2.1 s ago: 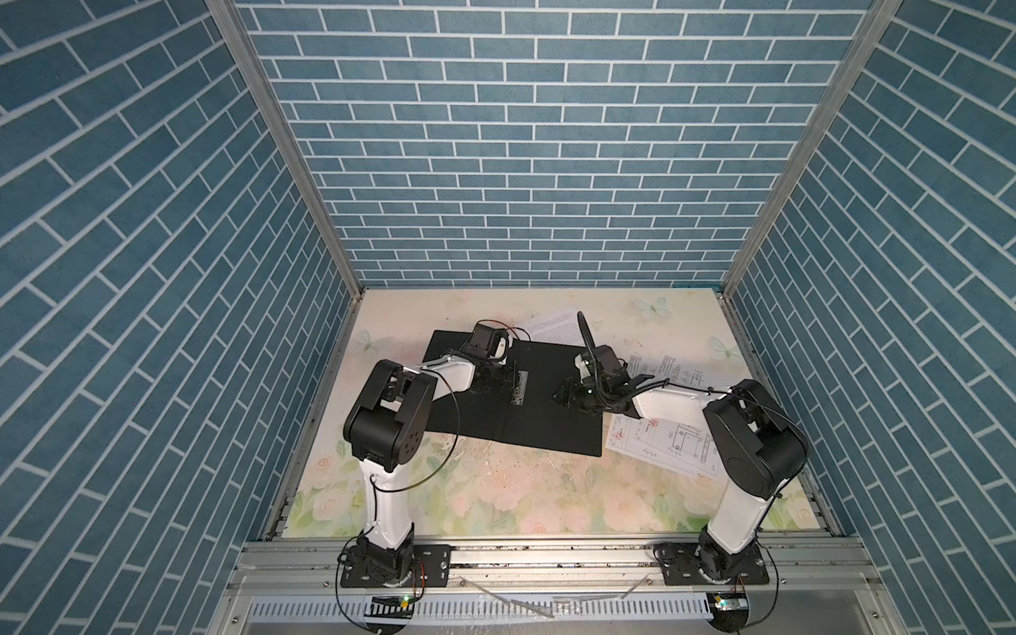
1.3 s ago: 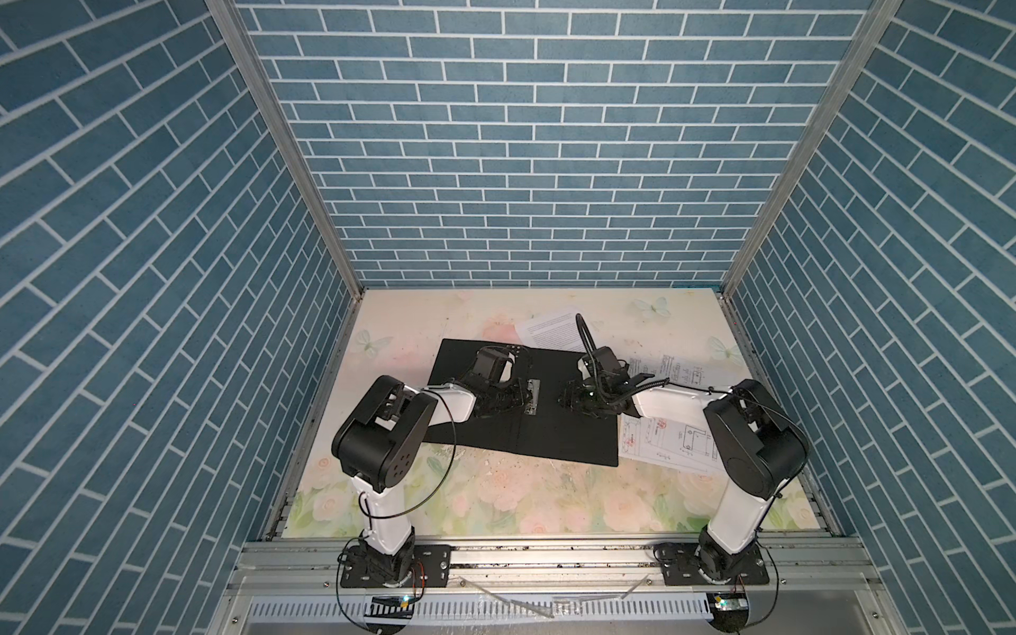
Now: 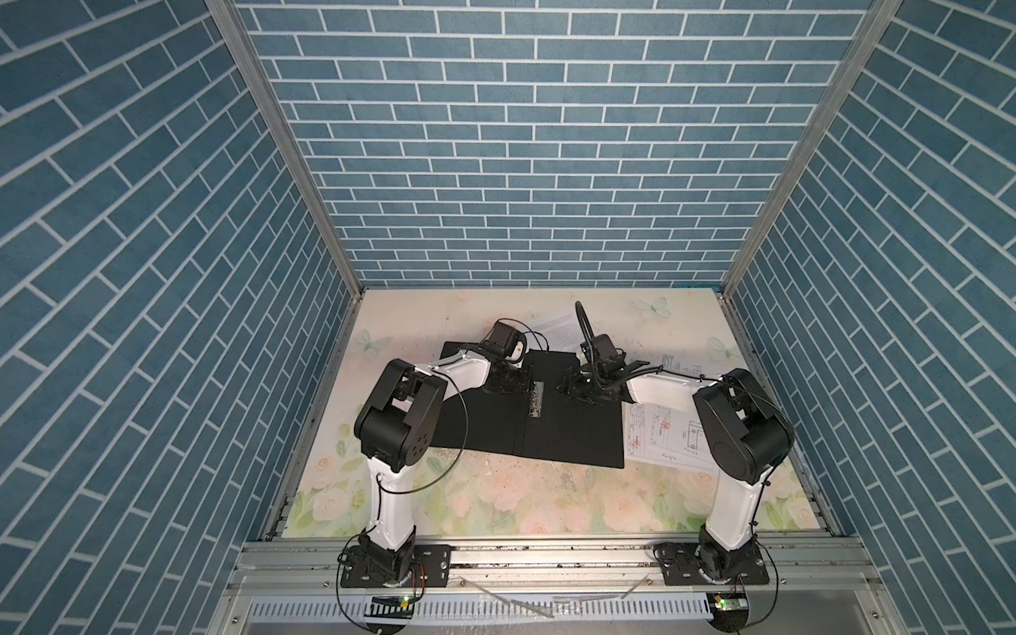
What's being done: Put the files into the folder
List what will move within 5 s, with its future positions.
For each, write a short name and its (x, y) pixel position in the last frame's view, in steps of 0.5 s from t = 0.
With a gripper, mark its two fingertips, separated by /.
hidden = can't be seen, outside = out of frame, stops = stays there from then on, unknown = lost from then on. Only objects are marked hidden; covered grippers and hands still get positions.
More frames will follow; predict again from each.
open black folder: (525, 400) (525, 400) (524, 398) (502, 400) (500, 398) (500, 398) (502, 397) (503, 397) stops
white sheet with printed text: (564, 352) (564, 352) (570, 352) (543, 355) (540, 354) (540, 354) (541, 354) stops
robot's left gripper: (528, 387)/(534, 387) (531, 387)/(536, 387) (534, 385)/(535, 385) (505, 385)/(506, 385) (501, 385)/(501, 384) (503, 384)/(504, 383) (504, 384)/(506, 383) (505, 384)/(507, 383) stops
robot's right gripper: (556, 388)/(569, 393) (554, 388)/(567, 394) (553, 389)/(566, 394) (542, 388)/(556, 393) (519, 396)/(525, 399) (511, 403)/(517, 405) (511, 406)/(516, 408) (512, 407)/(514, 408) (513, 408)/(513, 408) stops

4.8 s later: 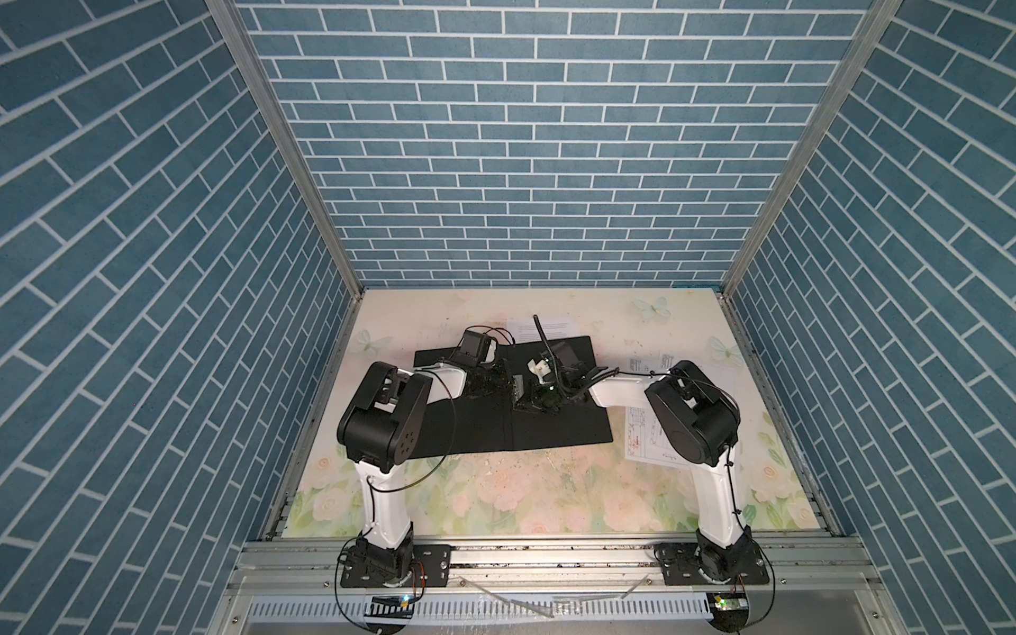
robot's left gripper: (510, 381)/(513, 381) (512, 381)/(515, 380) (513, 381)/(517, 379) (506, 380)/(525, 372) (493, 401)/(519, 384) (513, 399)/(534, 377) (529, 377)/(546, 355) (523, 362)/(542, 341) (507, 379)/(529, 358) (515, 403)/(537, 381) (529, 380)/(546, 357)
robot's right gripper: (517, 408)/(518, 408) (519, 402)/(520, 402) (536, 377)/(545, 381) (546, 398)/(555, 402) (548, 398)/(559, 402) (552, 395)/(564, 399) stops

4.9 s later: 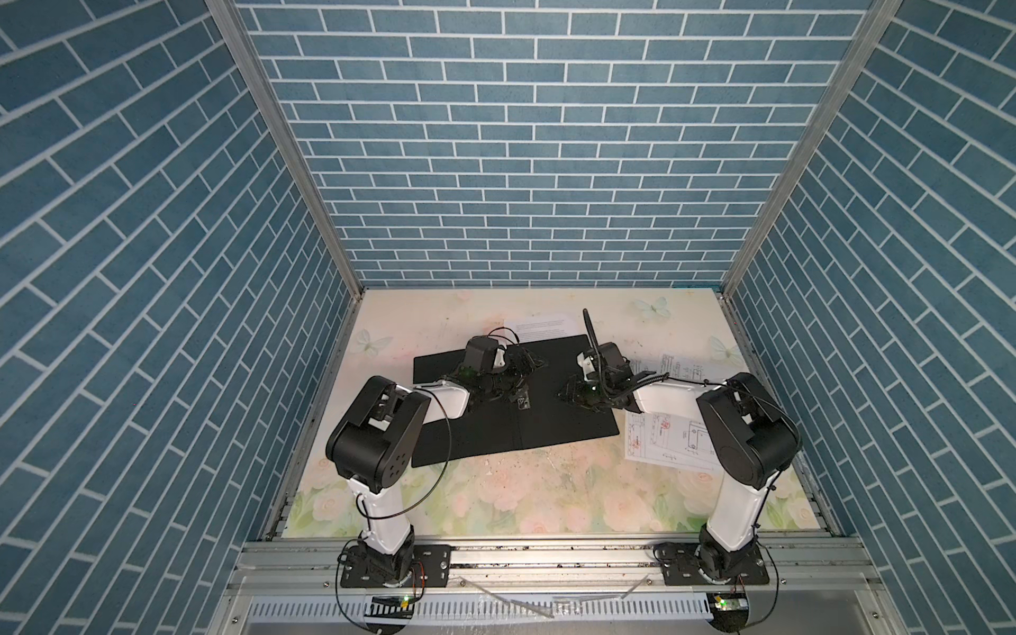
open black folder: (511, 395) (511, 395) (511, 395) (511, 395) (511, 395) (502, 395) (484, 394) stops
robot's left gripper: (528, 385)/(546, 362) (529, 367)/(545, 344) (527, 362)/(543, 339) (523, 360)/(540, 339) (515, 371)/(538, 353) (503, 378)/(533, 365) (493, 383)/(525, 373) (489, 383)/(524, 377) (526, 386)/(563, 394) (546, 396)/(582, 407) (543, 395)/(579, 405)
robot's right gripper: (558, 395)/(570, 400) (558, 396)/(570, 400) (564, 396)/(578, 400) (587, 387)/(605, 392) (594, 398)/(615, 403) (582, 401)/(600, 405) (562, 409)/(579, 412) (569, 404)/(589, 407) (627, 396)/(654, 405) (653, 420)/(680, 432) (636, 415)/(658, 426)

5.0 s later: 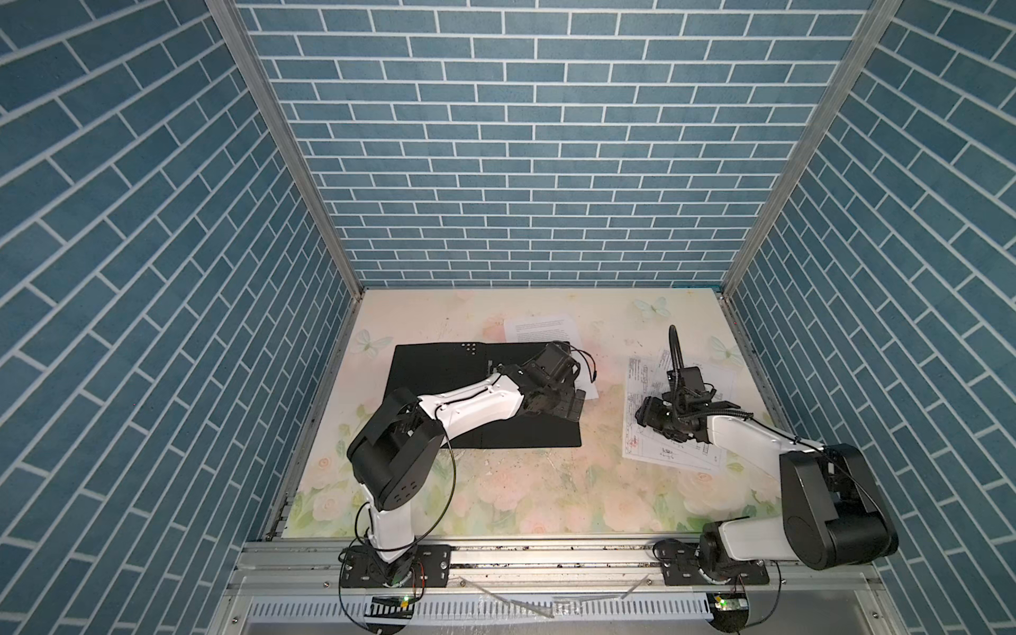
robot's left gripper: (543, 395)/(580, 405) (537, 392)/(574, 398) (523, 396)/(560, 399) (520, 396)/(557, 398) (520, 397)/(556, 399) (520, 397)/(557, 399) (528, 395)/(565, 398) (573, 383)/(608, 398) (630, 393)/(663, 413) (634, 410)/(667, 425) (635, 411)/(667, 424)
robot's right gripper: (636, 415)/(658, 426) (625, 394)/(647, 403) (582, 373)/(600, 380) (571, 373)/(588, 381) (579, 383)/(596, 390) (589, 391)/(607, 398) (593, 393)/(612, 401) (668, 395)/(702, 416) (712, 423)/(742, 451) (701, 420)/(727, 446) (697, 410)/(717, 432)

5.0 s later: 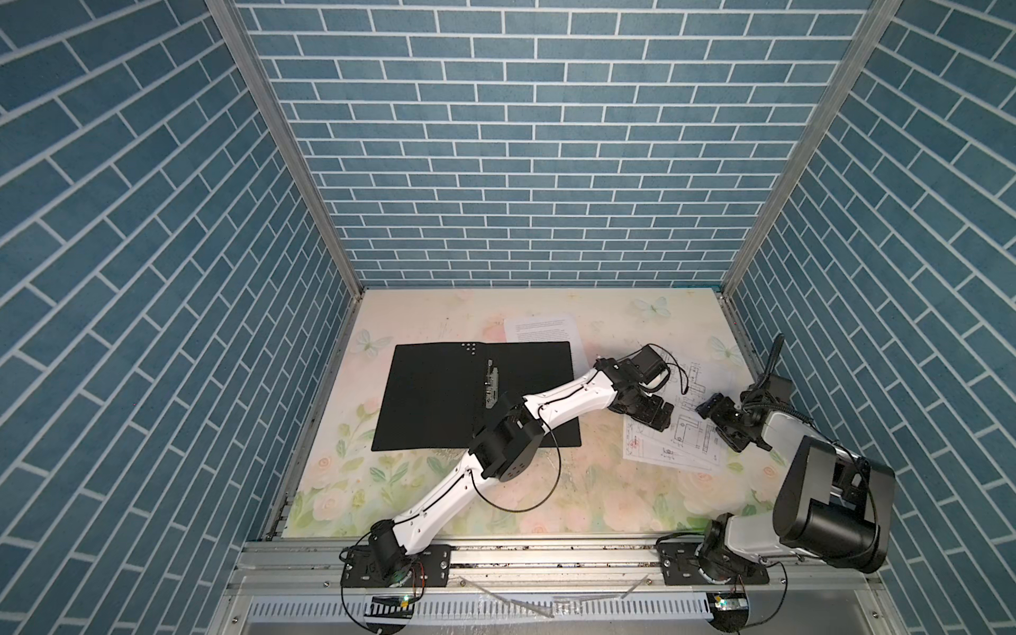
robot's left gripper: (635, 411)/(667, 424) (634, 409)/(666, 421) (632, 407)/(663, 419) (632, 407)/(664, 419) (633, 407)/(664, 417) (638, 406)/(668, 413) (639, 407)/(659, 410) (641, 408)/(654, 409) (642, 409)/(655, 409) (641, 406)/(652, 404) (646, 396)/(656, 392)
robot's right gripper: (697, 410)/(717, 432) (689, 409)/(707, 430) (706, 414)/(730, 438) (699, 404)/(719, 425) (690, 401)/(707, 421) (683, 399)/(699, 418) (682, 399)/(699, 419) (683, 405)/(702, 426) (686, 407)/(704, 428) (688, 410)/(704, 432) (681, 412)/(695, 435)

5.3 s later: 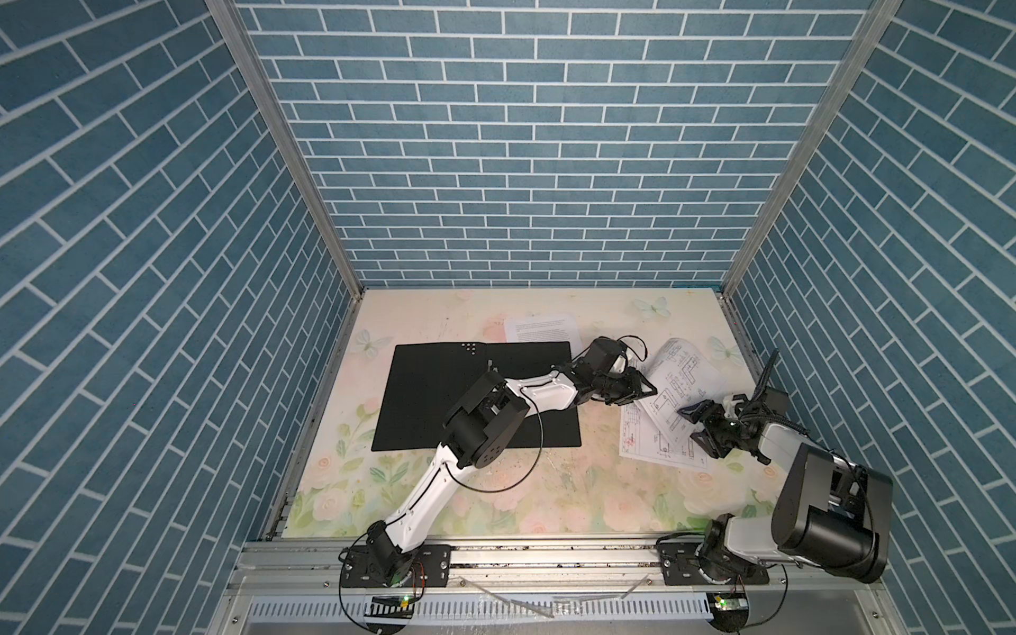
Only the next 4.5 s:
technical drawing sheet with red stamps: (678, 392) (678, 392) (674, 388) (674, 382) (674, 373) (643, 348) (588, 320) (557, 353) (541, 368) (534, 370)
robot's left gripper: (647, 395)/(657, 391) (645, 396)/(654, 391) (640, 396)/(648, 390) (638, 395)/(646, 389) (628, 397)/(641, 389) (587, 371)/(614, 361) (504, 375)/(534, 364) (477, 381)/(506, 367) (471, 391)/(500, 376) (472, 398)/(500, 382)
robot's right gripper: (680, 412)/(691, 434) (679, 411)/(687, 431) (683, 404)/(689, 420) (686, 403)/(689, 411) (691, 400)/(691, 400) (660, 330)/(660, 330) (582, 292)/(582, 292) (588, 358)/(588, 358) (568, 374)/(568, 374) (563, 379)/(563, 379)

